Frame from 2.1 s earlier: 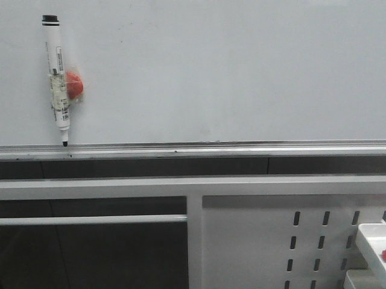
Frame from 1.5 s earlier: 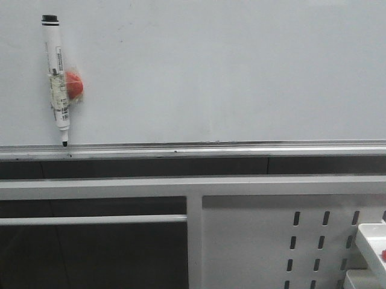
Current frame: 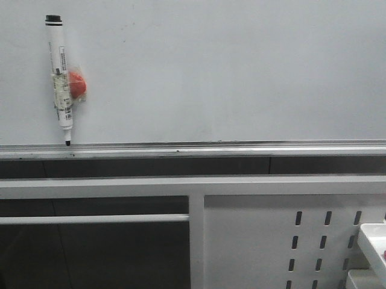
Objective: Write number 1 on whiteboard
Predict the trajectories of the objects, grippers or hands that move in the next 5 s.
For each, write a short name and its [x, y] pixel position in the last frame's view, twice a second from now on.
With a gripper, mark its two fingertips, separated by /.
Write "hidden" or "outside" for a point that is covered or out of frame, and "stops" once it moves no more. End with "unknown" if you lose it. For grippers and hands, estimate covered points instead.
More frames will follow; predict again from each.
white marker with taped red magnet: [60, 79] [60, 79] [60, 79] [60, 79] [68, 73] [147, 40] [147, 18] [138, 16] [139, 19] stops
left gripper: outside outside [59, 102]/[36, 86] [93, 92]/[65, 81] [96, 78]/[84, 90] [158, 59]/[144, 47] [159, 21]/[145, 9] [150, 15]/[137, 4] [149, 22]/[135, 9] [150, 23]/[136, 10] [148, 27]/[135, 13]

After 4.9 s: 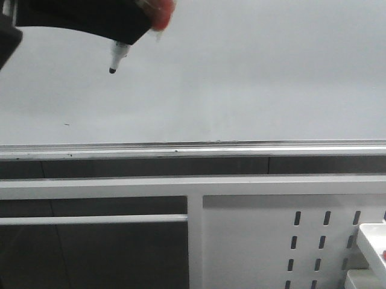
white marker with taped red magnet: [139, 22] hidden hidden hidden [249, 4] [238, 10] [185, 13] [131, 17] [151, 13] [145, 10] [195, 7]

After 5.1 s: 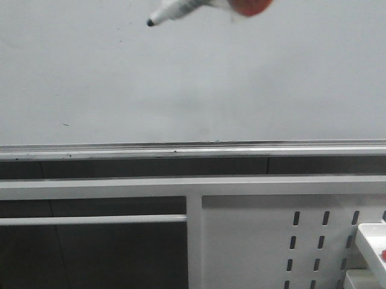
white marker with taped red magnet: [208, 7] [242, 8] [216, 8] [221, 5] [229, 13] [232, 16] [228, 101] [226, 117] [97, 29] [31, 15] [22, 11]
right gripper: outside outside [259, 0]/[271, 0] [252, 0]/[264, 0] [247, 3]/[259, 0] [245, 5]/[256, 0] [226, 90]/[241, 71] [218, 107]/[233, 89] outside outside outside

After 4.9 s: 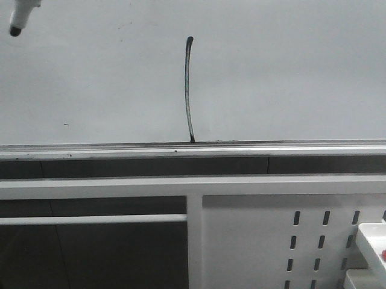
white marker with taped red magnet: [24, 11] [17, 10] [30, 14] [33, 18] [34, 18] [71, 8] [96, 33] [158, 22] [159, 34] [156, 41] [151, 43]
left gripper: outside [47, 6]/[30, 0] outside outside outside outside [109, 39]/[95, 25] [171, 19]/[162, 7] [198, 8]/[169, 46] [192, 23]/[166, 57] [183, 20]/[165, 53]

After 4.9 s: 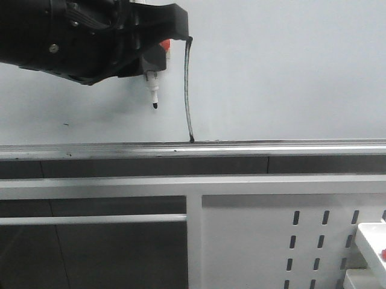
left gripper: [187, 25]/[165, 59] [169, 1]/[164, 31] outside outside outside outside outside outside outside outside outside

